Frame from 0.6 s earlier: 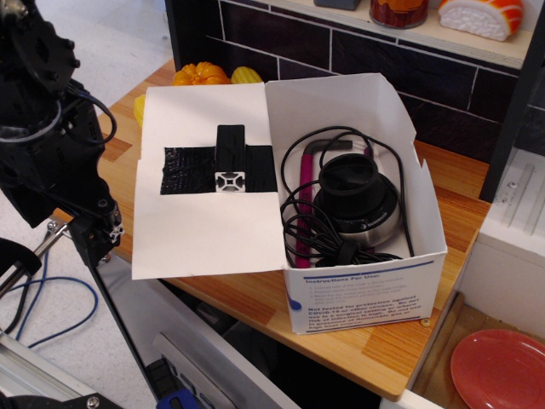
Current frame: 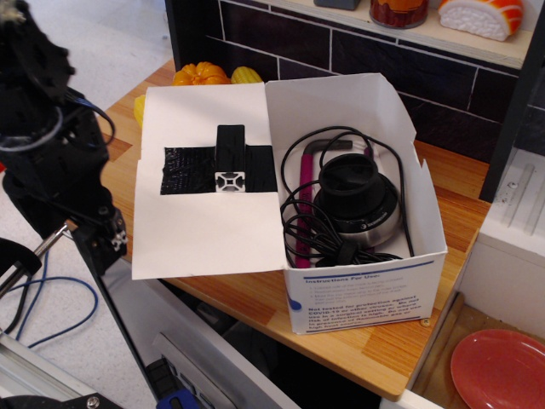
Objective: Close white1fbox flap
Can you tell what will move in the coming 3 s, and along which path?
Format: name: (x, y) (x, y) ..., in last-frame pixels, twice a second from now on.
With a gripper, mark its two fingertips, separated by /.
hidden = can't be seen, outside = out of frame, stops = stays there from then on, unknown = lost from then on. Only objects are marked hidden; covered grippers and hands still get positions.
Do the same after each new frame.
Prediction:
white cardboard box flap: (208, 181) (209, 170) (211, 160) (229, 149) (267, 140) (314, 142) (342, 153)
black robot gripper: (99, 274)/(107, 268) (103, 244)/(112, 238) (107, 214)/(116, 208) (140, 171)/(149, 165) (205, 142)/(214, 136) (282, 150)/(291, 144) (308, 168)/(317, 162)

